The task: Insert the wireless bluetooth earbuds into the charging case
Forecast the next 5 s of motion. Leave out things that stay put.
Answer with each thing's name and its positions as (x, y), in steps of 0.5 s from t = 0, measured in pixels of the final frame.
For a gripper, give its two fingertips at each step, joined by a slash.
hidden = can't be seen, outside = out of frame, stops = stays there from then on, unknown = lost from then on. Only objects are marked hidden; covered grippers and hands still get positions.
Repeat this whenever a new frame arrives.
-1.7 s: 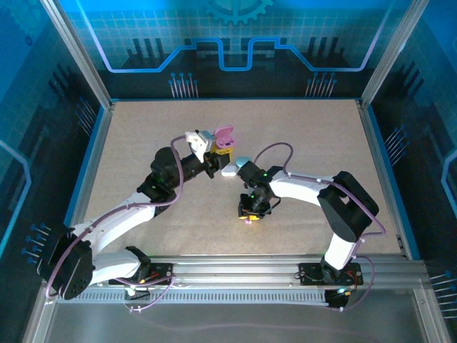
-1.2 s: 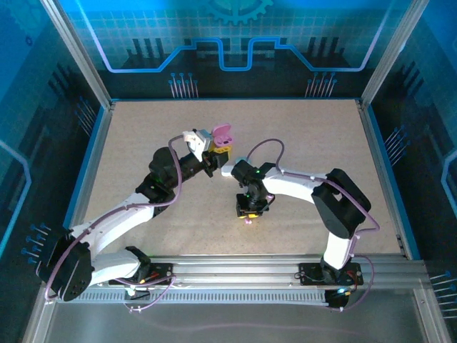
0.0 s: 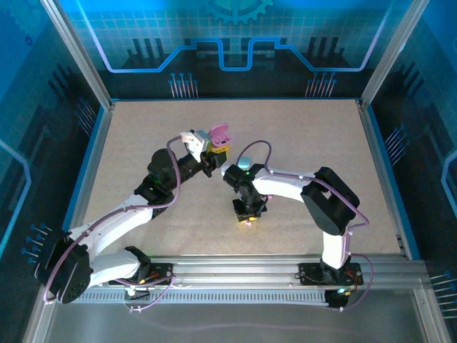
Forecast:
pink charging case: (220, 136) (221, 137) (222, 138) (226, 142) (233, 150) (236, 150) (238, 149) stops
pink earbud: (248, 223) (249, 205) (249, 187) (250, 171) (250, 158) (247, 151) (243, 151) (240, 152) stops
robot's left gripper: (220, 138)/(228, 145) (220, 138)/(228, 145) (220, 138)/(227, 145) (227, 144)/(233, 152) (235, 153)/(239, 160) (237, 152)/(241, 160) (239, 151)/(245, 158) (244, 150)/(249, 157) stops
robot's right gripper: (244, 220)/(250, 219) (245, 221)/(249, 220) (245, 198)/(249, 199) (249, 161)/(250, 164) (249, 151)/(250, 154) (247, 146)/(248, 149) (244, 144)/(244, 148) (239, 145)/(241, 148) stops

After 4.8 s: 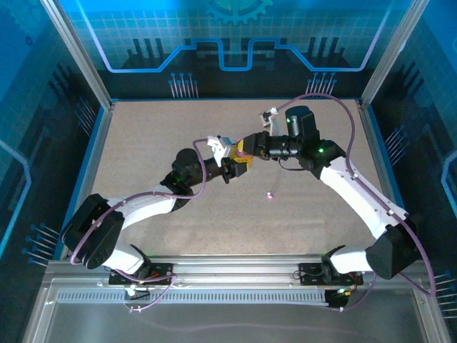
pink charging case: (241, 149) (241, 149) (241, 149) (237, 144) (233, 140) stops
pink earbud: (240, 152) (240, 152) (239, 152) (235, 149) (231, 145) stops
pink earbud: (270, 195) (270, 195) (270, 195) (270, 195) (270, 195) (269, 196) (269, 199) (270, 207) stops
robot's left gripper: (246, 150)/(251, 157) (246, 150)/(251, 157) (246, 149)/(251, 157) (241, 144)/(247, 152) (235, 141)/(241, 148) stops
robot's right gripper: (239, 147)/(242, 148) (240, 147)/(245, 149) (240, 145)/(248, 148) (275, 140)/(284, 141) (273, 180)/(282, 184) (266, 188)/(272, 189) (261, 196)/(266, 196) (263, 206)/(269, 206) (264, 203)/(274, 204) (265, 205)/(273, 206) (265, 202)/(271, 202)

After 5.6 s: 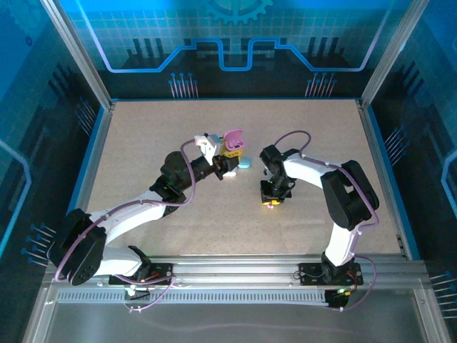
pink charging case: (233, 141) (233, 141) (233, 141) (234, 141) (234, 142) (239, 149) (245, 154) stops
pink earbud: (231, 146) (231, 146) (231, 146) (231, 146) (231, 146) (236, 152) (242, 157) stops
pink earbud: (271, 206) (271, 206) (269, 203) (269, 197) (272, 186) (271, 168) (265, 158) (259, 158) (253, 159) stops
robot's left gripper: (235, 142)/(241, 149) (234, 142)/(241, 149) (234, 142)/(241, 149) (234, 142)/(241, 149) (235, 142)/(241, 150) (239, 149)/(245, 157) (247, 156)/(251, 165) stops
robot's right gripper: (266, 203)/(272, 203) (266, 203)/(271, 203) (266, 203)/(271, 203) (264, 197)/(268, 197) (266, 188)/(270, 188) (272, 160)/(275, 161) (264, 152)/(266, 153) (256, 153)/(258, 154) (252, 153)/(254, 154) stops

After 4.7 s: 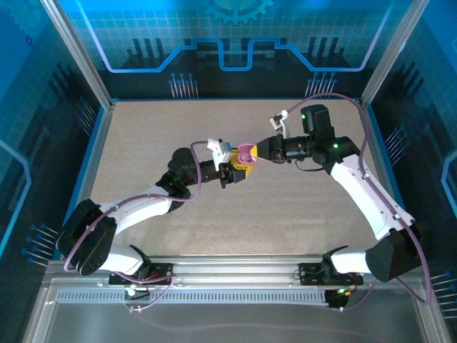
pink charging case: (247, 154) (247, 154) (247, 155) (248, 154) (248, 154) (248, 154) (248, 157) (247, 157) (245, 155) (250, 155) (257, 164)
robot's left gripper: (249, 157)/(252, 165) (249, 156)/(252, 165) (249, 157)/(252, 166) (249, 157)/(253, 165) (249, 156)/(252, 165) (249, 156)/(252, 165) (249, 156)/(252, 165) (249, 155)/(252, 164) (248, 153)/(252, 162) (247, 154)/(252, 168) (230, 139)/(243, 157)
robot's right gripper: (252, 153)/(254, 154) (251, 152)/(254, 153) (251, 154)/(255, 155) (255, 151)/(261, 152) (264, 136)/(273, 140) (254, 135)/(262, 139) (251, 146)/(258, 150) (250, 155)/(254, 160) (249, 154)/(250, 157) (253, 152)/(254, 155) (266, 158)/(268, 162)

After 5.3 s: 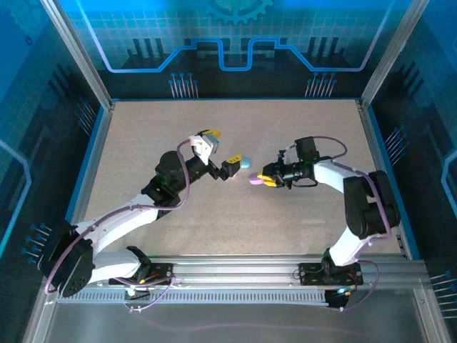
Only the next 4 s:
pink charging case: (257, 179) (249, 180) (245, 180) stops
robot's left gripper: (221, 134)/(240, 154) (217, 134)/(238, 152) (211, 135)/(234, 152) (193, 134)/(217, 145) (158, 143)/(184, 144) (148, 153)/(174, 152) (145, 160)/(170, 158) stops
robot's right gripper: (260, 176)/(262, 180) (249, 180)/(252, 183) (248, 177)/(256, 183) (279, 147)/(293, 150) (302, 171)/(320, 170) (298, 165)/(317, 162) (294, 162)/(318, 158) stops

